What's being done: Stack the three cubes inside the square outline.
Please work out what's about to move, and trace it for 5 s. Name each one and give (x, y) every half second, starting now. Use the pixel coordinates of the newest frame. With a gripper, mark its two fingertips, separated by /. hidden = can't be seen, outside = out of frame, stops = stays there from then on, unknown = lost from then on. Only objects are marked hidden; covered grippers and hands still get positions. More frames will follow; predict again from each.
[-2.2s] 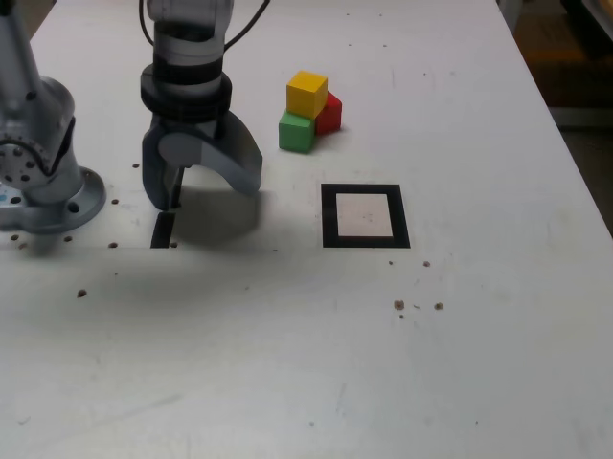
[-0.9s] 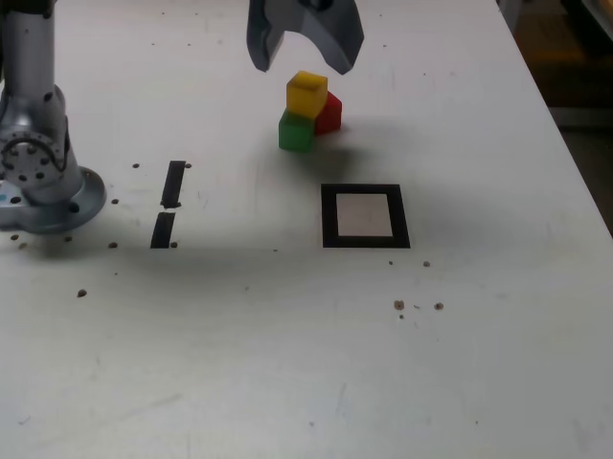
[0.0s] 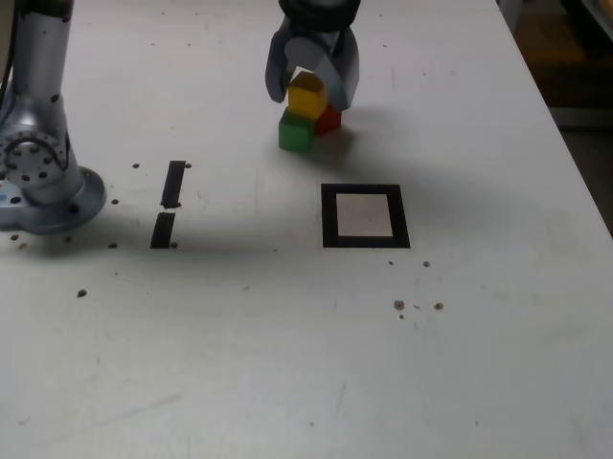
yellow cube: (308, 97) (330, 86) (385, 105) (422, 137) (415, 148) stops
red cube: (321, 112) (321, 112) (321, 112) (321, 112) (321, 112) (321, 112) (319, 112) (309, 114) (309, 114) (307, 114) (309, 99)
gripper: (307, 105)/(290, 99) (298, 98)/(291, 96) (403, 139)/(396, 136) (429, 150)/(410, 142) (456, 171)/(396, 143) (428, 130)/(364, 100) (356, 89)/(299, 59) (346, 120)/(290, 90) (333, 127)/(291, 104) (310, 117)/(295, 109) (322, 66)/(307, 59)

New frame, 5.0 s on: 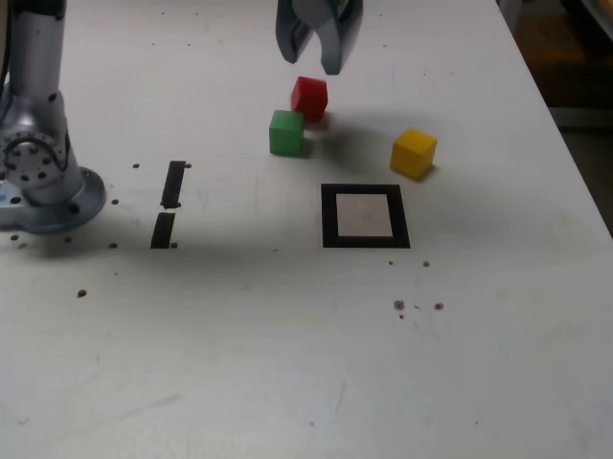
red cube: (309, 99) (307, 107) (307, 107) (307, 107) (300, 106) (300, 78) (328, 108) (354, 160) (362, 182) (366, 198) (374, 203)
gripper: (322, 66)/(307, 59) (361, 98)/(292, 76) (338, 88)/(274, 60) (335, 122)/(279, 97) (310, 124)/(280, 111) (300, 81)/(288, 77) (327, 139)/(313, 135) (351, 176)/(337, 173) (354, 196)/(340, 193) (387, 214)/(344, 205) (413, 180)/(334, 164)

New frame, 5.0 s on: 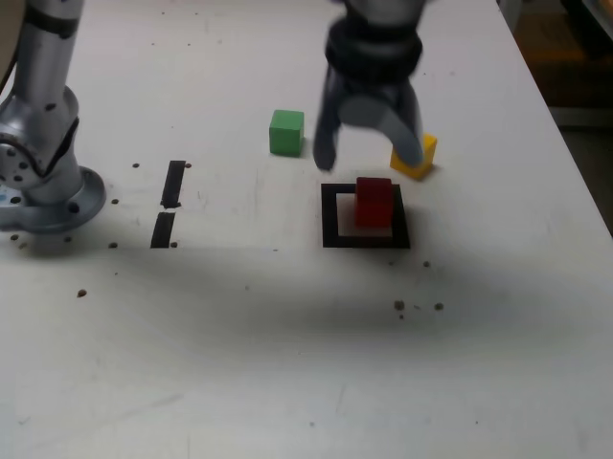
yellow cube: (414, 153) (414, 153) (414, 153) (402, 134) (383, 126) (372, 148) (377, 170) (374, 175) stops
gripper: (413, 180)/(334, 164) (452, 138)/(380, 110) (426, 171)/(381, 146) (409, 163)/(393, 155) (381, 98)/(365, 93) (373, 161)/(355, 158) (377, 185)/(358, 182) (423, 199)/(349, 184) (348, 115)/(270, 99) (317, 131)/(251, 116) (287, 150)/(257, 143)

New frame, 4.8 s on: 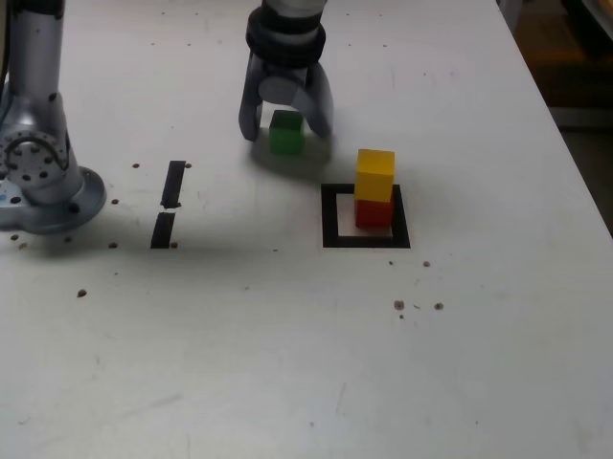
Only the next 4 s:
green cube: (286, 133) (278, 125) (312, 120) (355, 116) (378, 131) (373, 141) (372, 146) stops
gripper: (309, 146)/(257, 134) (277, 143)/(260, 139) (295, 103)/(282, 100) (372, 117)/(357, 115) (378, 144)/(361, 141) (395, 158)/(356, 150) (418, 173)/(345, 154) (370, 133)/(284, 110) (269, 128)/(180, 118)

